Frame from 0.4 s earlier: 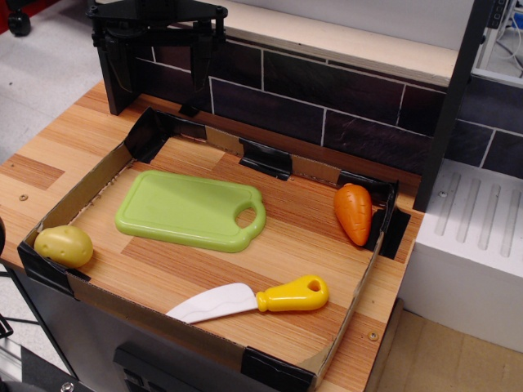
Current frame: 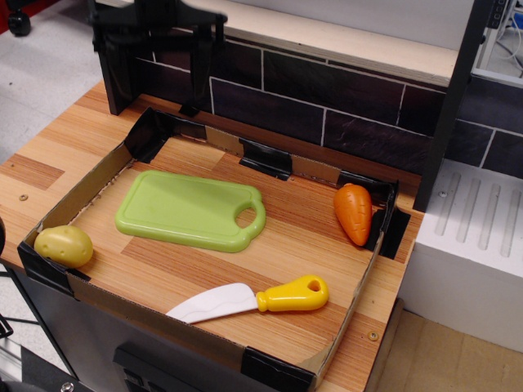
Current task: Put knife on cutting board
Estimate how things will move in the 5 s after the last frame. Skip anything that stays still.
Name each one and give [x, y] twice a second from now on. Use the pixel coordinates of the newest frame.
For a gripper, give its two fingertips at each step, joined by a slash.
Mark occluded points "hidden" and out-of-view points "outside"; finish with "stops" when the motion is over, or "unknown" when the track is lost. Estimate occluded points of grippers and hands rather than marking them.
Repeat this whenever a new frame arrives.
toy knife with yellow handle: [253, 300] [253, 300] [253, 300] [253, 300] [253, 300] [251, 296] [252, 300] [261, 226] [231, 205] [192, 196] [186, 197]
black robot gripper: [127, 100]/[199, 96] [187, 153]/[217, 134] [247, 206]/[236, 171] [291, 245]/[262, 200] [313, 294]/[283, 243] [306, 307]/[284, 266] [303, 316]/[290, 283] [318, 234]/[304, 206] [285, 214]/[271, 186] [240, 210]/[228, 181] [248, 212]/[227, 170]

